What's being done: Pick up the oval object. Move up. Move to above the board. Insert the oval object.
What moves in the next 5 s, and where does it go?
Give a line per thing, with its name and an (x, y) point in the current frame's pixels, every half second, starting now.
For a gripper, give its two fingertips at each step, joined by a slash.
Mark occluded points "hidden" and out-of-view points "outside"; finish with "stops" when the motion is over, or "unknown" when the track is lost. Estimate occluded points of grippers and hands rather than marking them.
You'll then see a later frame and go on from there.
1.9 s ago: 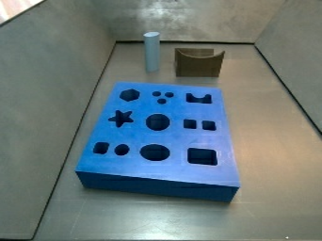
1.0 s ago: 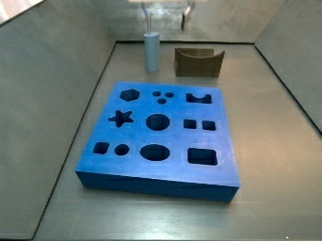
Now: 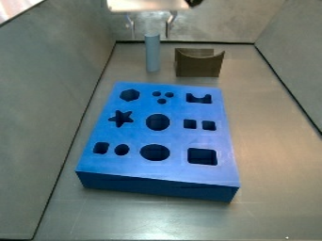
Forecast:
light blue oval peg: (152, 52) (152, 52) (152, 53) (153, 54) (154, 51) (153, 39) (156, 22) (159, 11) (160, 2) hidden hidden
gripper: (166, 37)/(137, 38) (168, 50)/(139, 51) (161, 51)/(147, 52) (161, 51)/(148, 52) (161, 49)/(148, 50) (162, 36)/(149, 36) (165, 21)/(150, 22) outside outside outside outside

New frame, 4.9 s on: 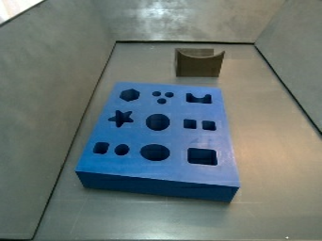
light blue oval peg: hidden hidden hidden (145, 10) (144, 21) (149, 38) (151, 61) (158, 89) (161, 116) (156, 127) (154, 130)
gripper: outside outside outside outside (156, 9)/(141, 1) (157, 42)/(148, 32) (157, 73)/(152, 59) (162, 97)/(159, 81) (164, 118)/(162, 101) (161, 130)/(159, 112) (157, 132)/(156, 114)

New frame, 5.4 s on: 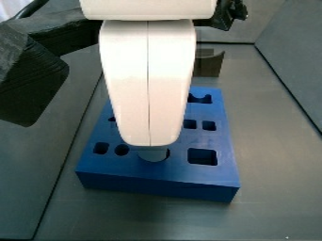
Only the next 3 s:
light blue oval peg: (151, 134) (152, 133) (153, 132) (154, 131) (157, 139) (161, 149) (158, 157)
gripper: (154, 136)/(153, 118) (155, 135)/(154, 117) (155, 135)/(154, 117) (157, 133)/(155, 116) (157, 134)/(156, 116) (170, 147)/(167, 129) (158, 158)/(157, 139)

